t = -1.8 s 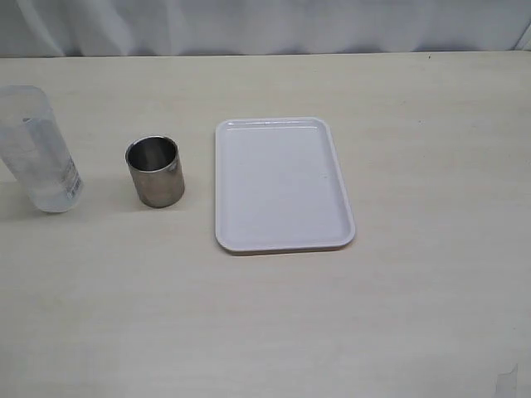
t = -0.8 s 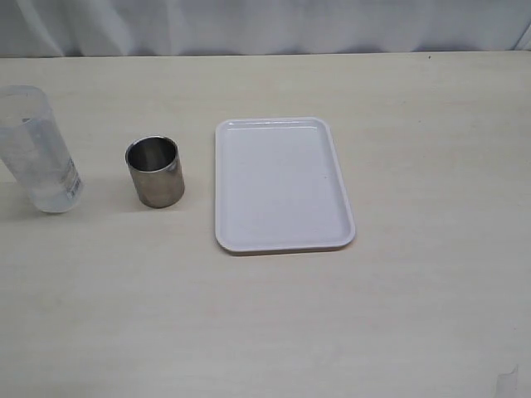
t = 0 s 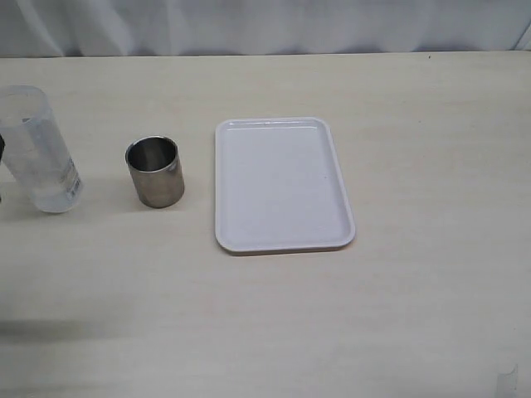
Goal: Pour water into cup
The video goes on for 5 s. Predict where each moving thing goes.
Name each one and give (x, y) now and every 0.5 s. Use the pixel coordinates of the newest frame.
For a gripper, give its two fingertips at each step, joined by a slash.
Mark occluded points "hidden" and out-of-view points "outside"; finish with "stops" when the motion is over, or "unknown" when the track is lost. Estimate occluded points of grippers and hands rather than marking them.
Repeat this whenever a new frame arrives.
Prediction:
robot's left gripper: outside outside/(49, 173) outside/(62, 155) outside/(73, 153) outside/(73, 148) outside/(69, 141) outside/(73, 141) outside/(74, 135) (2, 131)/(71, 135) (12, 131)/(65, 135) (13, 131)/(65, 135)
robot's right gripper: outside outside outside outside outside outside outside outside outside outside (400, 126)/(459, 69)

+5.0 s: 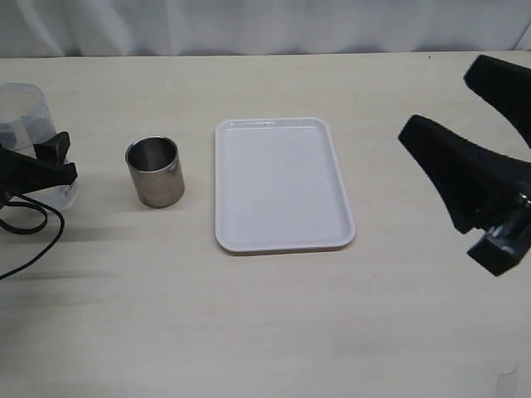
stainless steel cup: (155, 172) (155, 172) (155, 172) (155, 172) (155, 172) (155, 172) (155, 172) (155, 172) (154, 174) (159, 171) (170, 161)
robot's left gripper: (13, 131)/(65, 135) (13, 131)/(65, 135) (13, 131)/(65, 135) (13, 131)/(65, 135) (16, 131)/(68, 135) (17, 131)/(68, 135) (17, 131)/(69, 136) (18, 131)/(69, 136) (18, 131)/(70, 135) (27, 131)/(78, 138) (31, 131)/(81, 139)
robot's right gripper: (400, 126)/(459, 69) (246, 152)/(279, 95) (217, 166)/(248, 120) (211, 170)/(242, 125) (178, 179)/(207, 133) (155, 181)/(184, 136) (135, 195)/(164, 150) (124, 194)/(154, 149) (125, 194)/(154, 150) (127, 188)/(151, 154) (146, 177)/(170, 143)

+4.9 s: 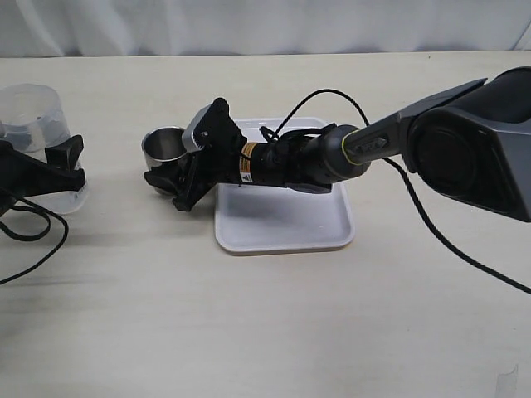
clear plastic pitcher: (44, 149) (45, 149) (55, 130) (67, 106) (75, 83) (82, 74) (97, 86) (106, 88) (114, 89) (117, 89) (118, 89)
robot's left gripper: (31, 131)/(81, 139) (33, 131)/(83, 139) (42, 123)/(91, 133) (50, 88)/(99, 101) (71, 60)/(116, 77) (81, 59)/(124, 79) (95, 61)/(136, 91) (115, 63)/(151, 98) (117, 64)/(151, 102) stops

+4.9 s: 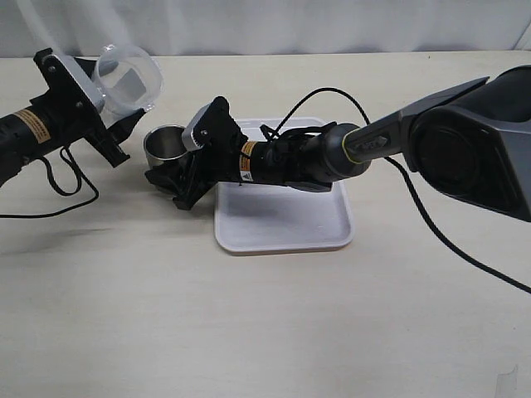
clear plastic pitcher: (118, 89) (120, 90) (122, 92) (123, 92) (124, 92) (125, 92) (126, 92) (128, 93) (129, 95) (129, 94) (129, 89)
robot's left gripper: (119, 63)/(150, 106) (123, 64)/(151, 108) (125, 63)/(150, 109) (126, 63)/(149, 110) (126, 61)/(149, 108) (125, 59)/(148, 106) (129, 59)/(148, 106) (136, 60)/(152, 107) (135, 58)/(149, 105) (136, 58)/(147, 104) (134, 53)/(143, 99)

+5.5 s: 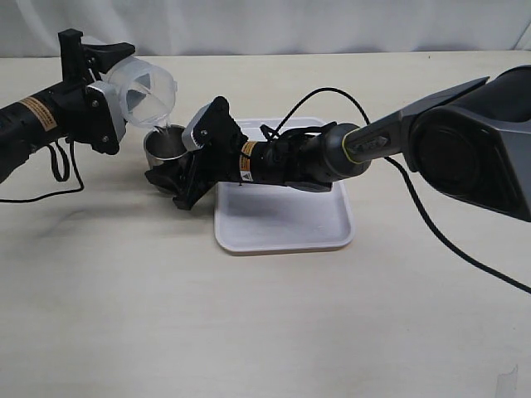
clear plastic pitcher: (128, 85) (128, 83) (127, 78) (126, 69) (124, 64) (123, 63) (123, 61) (124, 61) (127, 64) (131, 67) (131, 67)
robot's left gripper: (134, 47)/(143, 92) (135, 47)/(142, 92) (135, 40)/(143, 85) (131, 31)/(141, 76) (131, 27)/(141, 71) (130, 24)/(141, 69) (130, 24)/(141, 69) (133, 25)/(143, 69) (149, 37)/(154, 79) stops

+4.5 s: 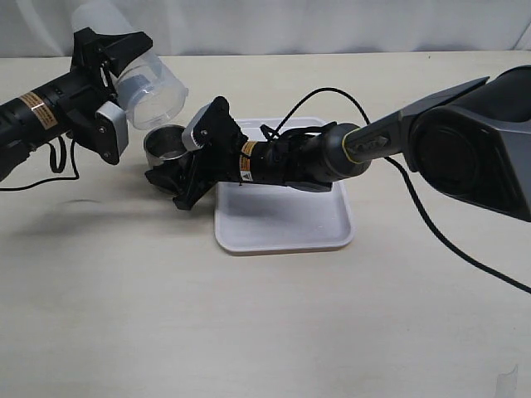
clear plastic pitcher: (131, 67) (131, 67) (131, 67) (131, 68) (132, 68) (133, 69) (134, 70) (136, 73) (110, 65) (78, 56) (46, 46)
robot's left gripper: (151, 39)/(152, 77) (151, 39)/(152, 77) (152, 39)/(152, 77) (151, 38)/(153, 78) (151, 38)/(153, 78) (150, 38)/(154, 78) (149, 36)/(155, 79) (142, 34)/(161, 83) (89, 9)/(135, 34) (66, 7)/(114, 22) (26, 38)/(72, 34)

